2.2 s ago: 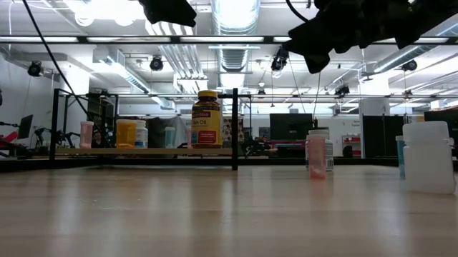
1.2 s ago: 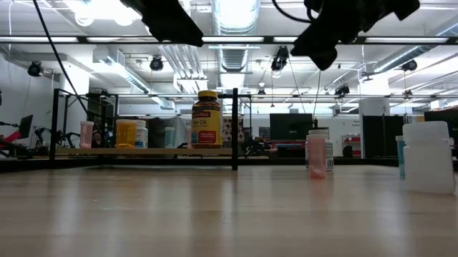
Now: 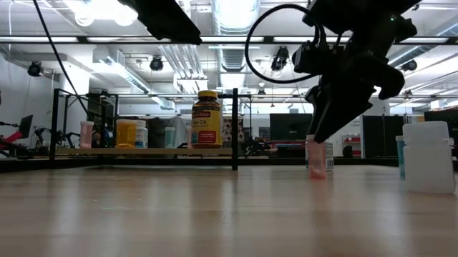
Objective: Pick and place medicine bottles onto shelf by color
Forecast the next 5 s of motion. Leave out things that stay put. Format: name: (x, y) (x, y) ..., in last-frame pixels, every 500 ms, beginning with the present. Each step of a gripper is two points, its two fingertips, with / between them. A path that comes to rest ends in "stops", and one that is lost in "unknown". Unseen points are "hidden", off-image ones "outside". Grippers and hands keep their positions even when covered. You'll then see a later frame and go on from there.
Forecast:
translucent pink pill vial: (317, 156) (315, 152) (250, 103) (185, 54) (170, 86) (157, 110) (155, 122) (157, 129) (159, 135) stops
robot's left gripper: (198, 41)/(197, 35) (188, 14)/(183, 4) (162, 0)/outside outside outside outside stops
robot's right gripper: (315, 142)/(309, 141) (311, 136)/(307, 137) (257, 60)/(256, 64) (186, 44)/(187, 47) (168, 83)/(170, 84) (159, 93)/(161, 93) (158, 112)/(160, 111) (162, 123)/(164, 122) (159, 116)/(163, 114) (167, 78)/(169, 79) (204, 55)/(201, 61)

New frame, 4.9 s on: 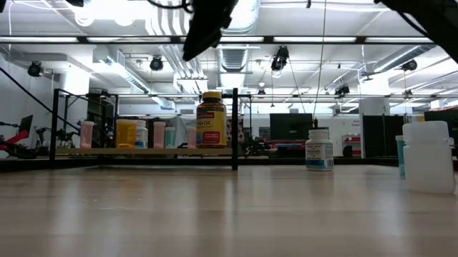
white melatonin bottle with blue label: (319, 150) (319, 150) (319, 150) (319, 150) (319, 150) (286, 136) (245, 126) (226, 142) (219, 148) stops
robot's left gripper: outside outside outside outside outside outside outside outside outside (174, 5)/outside (213, 58)/(218, 55)
robot's right gripper: (193, 57)/(192, 63) (239, 47)/(236, 55) (285, 72)/(287, 74) (312, 114)/(327, 115) (306, 141)/(322, 138) (289, 134)/(294, 134) (243, 117)/(243, 119) (220, 145)/(218, 142) (230, 143)/(226, 139) (259, 114)/(253, 114) (272, 69)/(265, 71)

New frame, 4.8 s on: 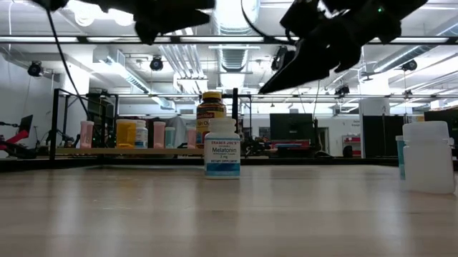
white melatonin bottle with blue label: (222, 148) (222, 148) (222, 148) (218, 137) (213, 119) (155, 68) (110, 90) (109, 110) (107, 122) (106, 127) (106, 127)
robot's left gripper: (207, 19)/(211, 6) (222, 102)/(224, 100) (223, 121)/(225, 121) (219, 130)/(220, 131) (209, 101)/(210, 100) (150, 55)/(157, 56) (107, 77)/(116, 82) (106, 97)/(116, 101) (105, 109)/(116, 113) (103, 114)/(114, 118) (102, 115)/(115, 119)
robot's right gripper: (269, 87)/(262, 88) (275, 68)/(267, 70) (277, 71)/(269, 73) stops

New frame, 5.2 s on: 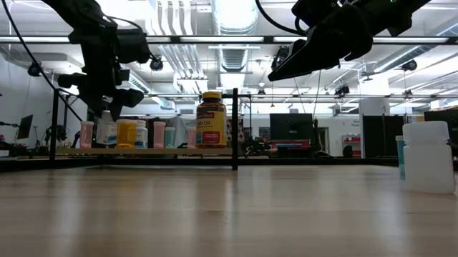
robot's left gripper: (102, 115)/(115, 119) (102, 115)/(115, 119) (102, 115)/(115, 119) (103, 115)/(115, 119) (103, 116)/(116, 120) (101, 114)/(120, 120) (121, 100)/(134, 103) (126, 103)/(126, 103) (120, 115)/(120, 116) (109, 117)/(110, 117) (125, 112)/(125, 112)

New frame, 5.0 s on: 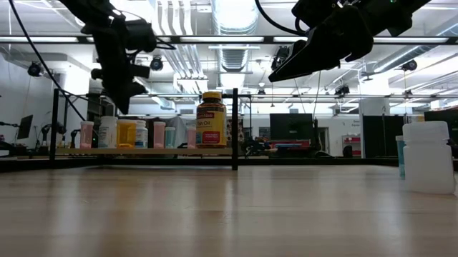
robot's left gripper: (125, 112)/(125, 112) (116, 123)/(116, 123) (110, 109)/(110, 109) (112, 108)/(112, 108) (115, 115)/(115, 115) (118, 108)/(118, 108) (106, 114)/(106, 114) (114, 105)/(114, 105) (114, 114)/(114, 114) (119, 109)/(119, 109) (113, 115)/(113, 115)

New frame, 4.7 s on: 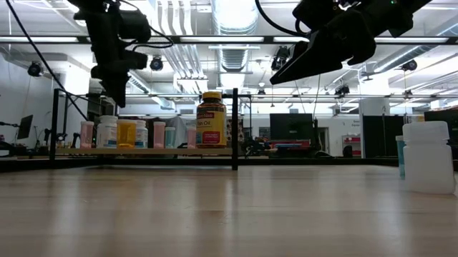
robot's left gripper: (122, 107)/(122, 107) (106, 120)/(106, 120) (112, 110)/(112, 110) (112, 108)/(112, 108) (115, 113)/(115, 113) (115, 110)/(115, 110) (111, 116)/(111, 116) (116, 107)/(116, 107) (106, 123)/(106, 123) (109, 117)/(109, 117) (112, 113)/(112, 113)

